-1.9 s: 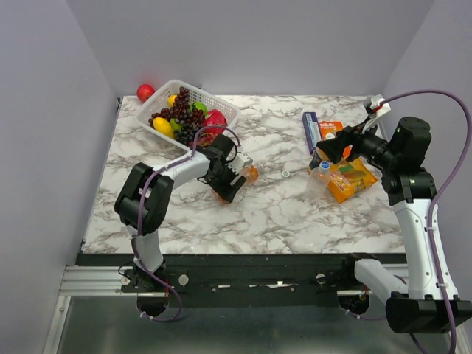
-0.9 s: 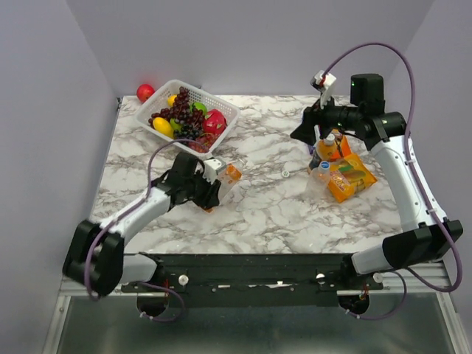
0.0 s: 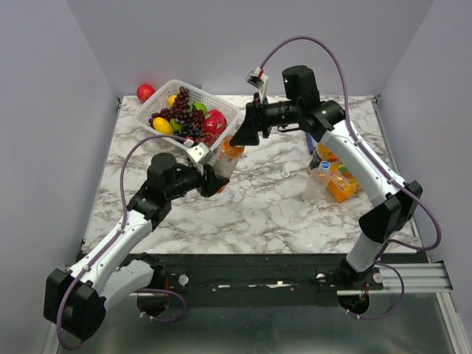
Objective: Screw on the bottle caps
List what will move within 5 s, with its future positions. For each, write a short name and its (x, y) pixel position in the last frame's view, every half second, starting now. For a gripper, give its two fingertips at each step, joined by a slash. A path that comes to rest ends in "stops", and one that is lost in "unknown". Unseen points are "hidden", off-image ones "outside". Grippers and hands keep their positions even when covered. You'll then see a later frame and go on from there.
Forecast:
orange-label plastic bottle: (229, 160) (231, 160) (234, 162) (230, 167) (209, 166) (201, 163) (201, 163) (201, 163) (201, 163) (207, 168) (220, 181)
robot's left gripper: (223, 171)/(230, 179) (226, 171)/(237, 184) (235, 171)/(244, 184) (236, 181)/(240, 188) (211, 177)/(218, 183) (205, 175)/(212, 180) (205, 175)/(212, 180) (206, 176)/(213, 181) (206, 177)/(213, 181) (206, 176)/(213, 181) (208, 179)/(214, 185)
robot's right gripper: (230, 142)/(236, 133) (227, 136)/(230, 133) (227, 135)/(229, 132) (228, 136)/(233, 126) (267, 144)/(271, 133) (282, 168)/(284, 156) (285, 177)/(288, 165) (283, 176)/(285, 165) (285, 180)/(287, 170) (285, 178)/(287, 170) (285, 175)/(286, 170)

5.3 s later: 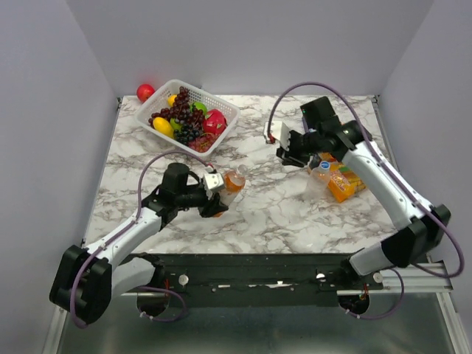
orange-label plastic bottle: (229, 190) (245, 204) (248, 202) (248, 202) (248, 202) (247, 202) (244, 200) (241, 198) (238, 196) (237, 192) (241, 194)
robot's left gripper: (225, 198)/(228, 207) (243, 208)/(244, 219) (247, 205)/(247, 215) (247, 204)/(247, 215) (246, 205)/(246, 216) (247, 202)/(248, 213) (246, 195)/(249, 205) (236, 195)/(240, 204) (235, 197)/(241, 206) (239, 194)/(244, 202) (245, 196)/(250, 205)
robot's right gripper: (282, 163)/(283, 155) (280, 189)/(277, 180) (275, 191)/(272, 183) (274, 192)/(271, 184) (274, 193)/(270, 185) (267, 188)/(263, 180) (263, 185)/(260, 177) (260, 189)/(260, 181) (255, 183)/(258, 176) (251, 174)/(255, 164) (255, 165)/(261, 145)

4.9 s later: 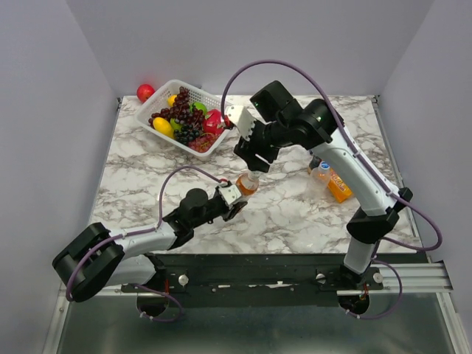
orange-label plastic bottle: (240, 192) (245, 198) (246, 201) (246, 201) (246, 201) (235, 189) (234, 177) (237, 184) (242, 195) (243, 192) (239, 181)
small white bottle cap: (255, 174) (261, 186) (265, 194) (265, 195) hidden (249, 172) hidden (254, 178) (259, 184) (260, 182) (259, 177)
robot's left gripper: (242, 193)/(248, 202) (243, 200)/(246, 209) (246, 203)/(246, 214) (246, 202)/(247, 212) (247, 201)/(247, 212) (235, 192)/(239, 202) (224, 180)/(230, 187) (234, 192)/(238, 201) (241, 198)/(241, 208) (242, 198)/(241, 209) (233, 180)/(237, 189)
robot's right gripper: (251, 167)/(257, 149) (284, 199)/(278, 173) (276, 203)/(263, 183) (276, 206)/(264, 191) (270, 199)/(264, 192) (254, 185)/(252, 177) (238, 163)/(241, 158) (258, 153)/(264, 134) (268, 195)/(259, 171) (265, 194)/(258, 182) (255, 175)/(254, 166)

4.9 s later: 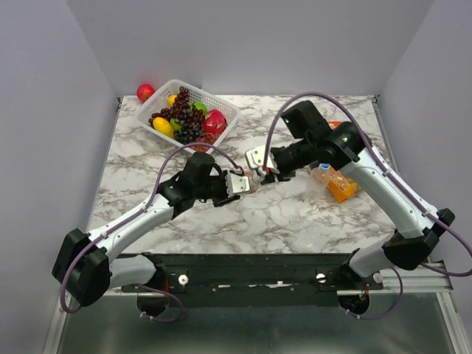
orange-label plastic bottle: (242, 187) (232, 170) (238, 182) (239, 190) (239, 192) (234, 180) (222, 167) (223, 162) (232, 170) (241, 177) (238, 173)
small white bottle cap: (259, 177) hidden (259, 178) (260, 186) hidden hidden (249, 162) (257, 157) (262, 162) (266, 166) (262, 158)
robot's left gripper: (239, 188)/(240, 198) (213, 164)/(218, 172) (225, 188)/(227, 197) (230, 191)/(231, 201) (232, 194)/(232, 204) (228, 179)/(231, 188) (209, 160)/(213, 168) (212, 154)/(216, 162) (230, 179)/(234, 188) (234, 181)/(237, 191) (233, 176)/(237, 185)
robot's right gripper: (260, 183)/(256, 174) (247, 164)/(250, 161) (268, 171)/(266, 153) (267, 199)/(259, 182) (262, 194)/(256, 182) (254, 177)/(253, 168) (249, 165)/(252, 164) (254, 153)/(258, 152) (272, 173)/(269, 154) (267, 172)/(264, 161) (260, 162)/(260, 154)

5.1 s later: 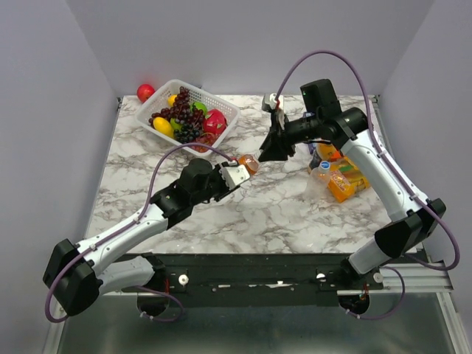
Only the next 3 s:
orange-label plastic bottle: (237, 171) (240, 162) (270, 167) (277, 173) stops
small white bottle cap: (260, 156) (260, 149) hidden hidden hidden hidden (283, 155)
robot's left gripper: (231, 175)/(236, 183) (230, 166)/(244, 189) (207, 183)/(220, 206) stops
robot's right gripper: (258, 159)/(258, 152) (259, 149)/(261, 143) (277, 152)/(278, 145) (282, 157)/(283, 151) (281, 161)/(283, 151) (279, 163)/(283, 148) (270, 155)/(277, 133)

